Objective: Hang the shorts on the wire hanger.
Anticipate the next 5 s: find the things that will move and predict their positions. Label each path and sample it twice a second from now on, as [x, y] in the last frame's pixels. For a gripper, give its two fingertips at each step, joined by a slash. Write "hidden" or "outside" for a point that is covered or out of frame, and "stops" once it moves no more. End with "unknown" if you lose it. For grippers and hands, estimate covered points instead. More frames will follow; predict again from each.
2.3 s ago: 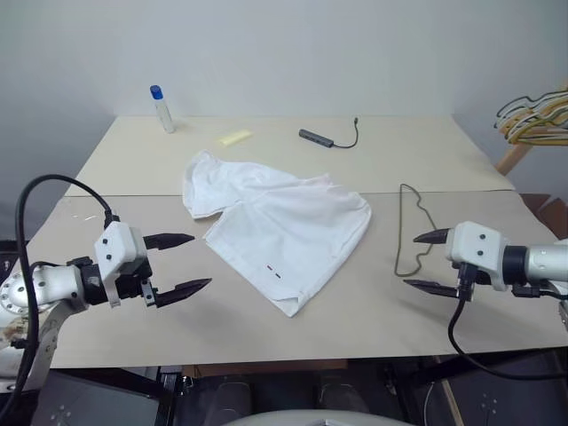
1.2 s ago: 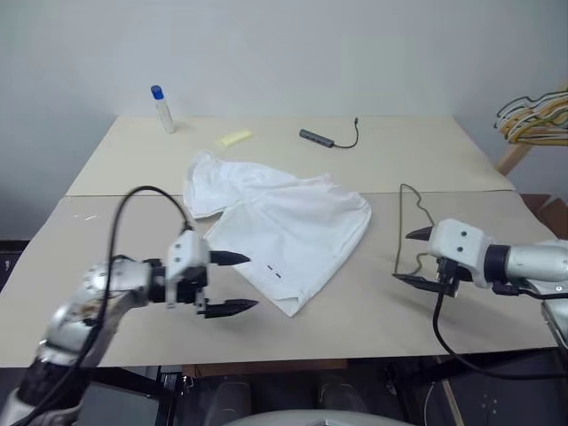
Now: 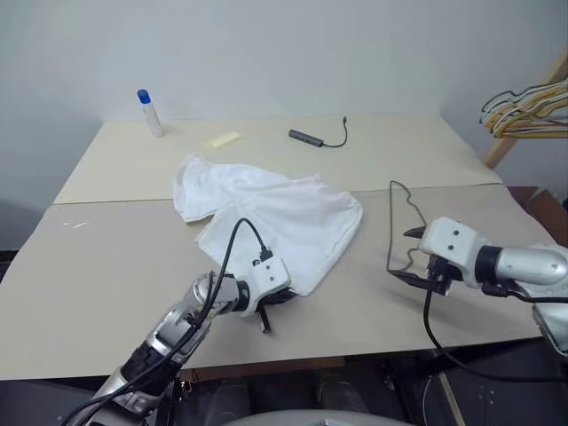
white shorts: [269, 225] [253, 230] [249, 231] [247, 241] [245, 255] [247, 264] [247, 264] [237, 268] stops
green wire hanger: [414, 227] [411, 225] [413, 226] [415, 227] [417, 229] [415, 228] [418, 227] [405, 222] [397, 219] [352, 186] [298, 169]
left gripper: [295, 290]/[297, 295] [232, 286]/[235, 292] [214, 281]/[218, 288] [196, 303]/[199, 311] [175, 331]/[177, 339] [159, 323]/[146, 372] [194, 257]/[196, 304] [211, 257]/[213, 306] [225, 234]/[236, 274] [262, 203]/[271, 216] [285, 185]/[290, 184]
right gripper: [403, 234]/[388, 271] [368, 233]/[360, 269] [343, 236]/[342, 267] [339, 263]/[340, 279] [336, 296]/[339, 299] [351, 272]/[355, 311] [384, 225]/[359, 233] [386, 229]/[370, 234] [383, 231]/[375, 235] [355, 217]/[351, 220] [322, 211]/[319, 215]

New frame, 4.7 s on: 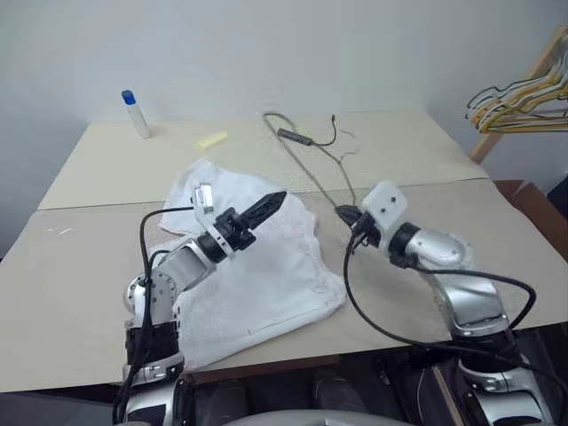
green wire hanger: [323, 164] [288, 172] [283, 178] [278, 175] [268, 170] [257, 164] [258, 165] [259, 166] [280, 154] [347, 184] [383, 246]
left gripper: [283, 193]/[288, 192] [282, 180]/[286, 179] [265, 170]/[269, 170] [262, 169]/[265, 168] [245, 160]/[248, 161] [227, 151]/[231, 154] [230, 152]/[233, 154] [230, 152]/[233, 154] [254, 173]/[258, 183] [243, 212]/[254, 244] [240, 232]/[241, 271]
right gripper: [337, 207]/[335, 209] [316, 214]/[314, 217] [315, 215]/[311, 220] [316, 208]/[310, 219] [313, 230]/[310, 243] [311, 252]/[310, 268] [301, 249]/[299, 264] [299, 260]/[296, 265] [300, 248]/[298, 251] [350, 263]/[348, 265] [391, 299]/[390, 302]

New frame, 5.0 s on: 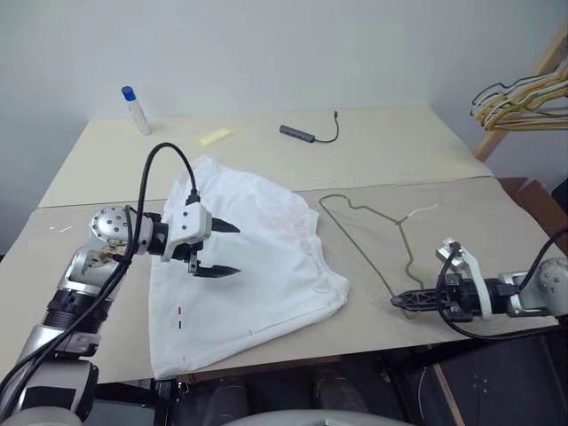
white shorts: [240, 266] [239, 267] [237, 267] [234, 268] [231, 269] [227, 270] [229, 269] [232, 265] [234, 262] [226, 267] [220, 273]
green wire hanger: [383, 246] [380, 257] [374, 262] [364, 261] [353, 259] [343, 256] [335, 246] [332, 231] [321, 211] [291, 215] [281, 222]
left gripper: [240, 232]/[241, 271] [243, 234]/[243, 273] [245, 236]/[245, 275] [246, 238]/[247, 277] [248, 240]/[249, 279] [249, 241]/[250, 281] [249, 244]/[250, 283] [249, 245]/[250, 284] [235, 194]/[242, 238] [221, 141]/[228, 189] [238, 187]/[230, 227]
right gripper: [391, 299]/[390, 302] [396, 310]/[395, 313] [395, 316]/[394, 319] [389, 314]/[388, 317] [380, 310]/[379, 313] [372, 307]/[370, 310] [362, 292]/[361, 296] [355, 277]/[354, 280] [351, 257]/[349, 260] [337, 254]/[335, 257] [330, 257]/[329, 261]

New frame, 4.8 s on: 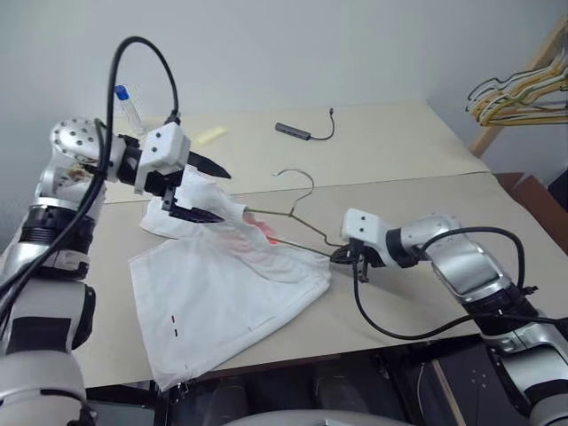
white shorts: [222, 271] [217, 277] [217, 277] [215, 274] [213, 274] [212, 274] [220, 272] [239, 266] [254, 262] [266, 252] [273, 243]
green wire hanger: [281, 221] [280, 225] [275, 223] [269, 211] [268, 198] [267, 189] [267, 184] [267, 184] [267, 195] [271, 189] [277, 179]
left gripper: [232, 178]/[225, 220] [247, 201]/[236, 238] [236, 218]/[240, 226] [231, 205]/[235, 213] [229, 194]/[235, 202] [228, 187]/[234, 195] [226, 185]/[232, 193] [222, 185]/[229, 193] [223, 191]/[230, 199] [227, 185]/[233, 193] [231, 174]/[237, 182]
right gripper: [331, 256]/[329, 260] [329, 258]/[328, 262] [327, 256]/[325, 260] [335, 221]/[326, 243] [316, 251]/[308, 261] [303, 265]/[297, 269] [310, 251]/[308, 254] [335, 234]/[333, 237] [354, 225]/[351, 228] [349, 201]/[346, 205] [338, 180]/[330, 202]

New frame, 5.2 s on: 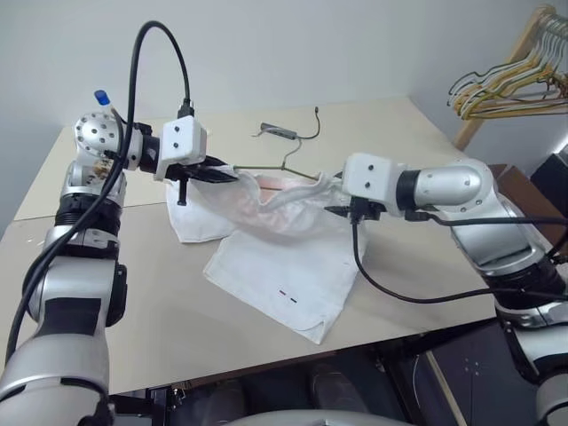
white shorts: [274, 241] [274, 241] [275, 239] [291, 235] [368, 231] [450, 219] [511, 209] [515, 210] stops
green wire hanger: [279, 177] [281, 179] [288, 173] [321, 167] [425, 180] hidden hidden hidden hidden hidden hidden
left gripper: [233, 171]/[239, 179] [235, 174]/[241, 183] [240, 140]/[246, 170] [239, 95]/[252, 146] [247, 108]/[263, 155] [262, 102]/[281, 147] [269, 91]/[289, 136] [267, 89]/[288, 135] [265, 87]/[286, 134] [265, 91]/[286, 138] [248, 99]/[269, 142]
right gripper: [335, 175]/[323, 209] [336, 178]/[322, 205] [337, 188]/[329, 201] [359, 196]/[356, 200] [443, 210]/[439, 215] outside outside outside outside outside outside

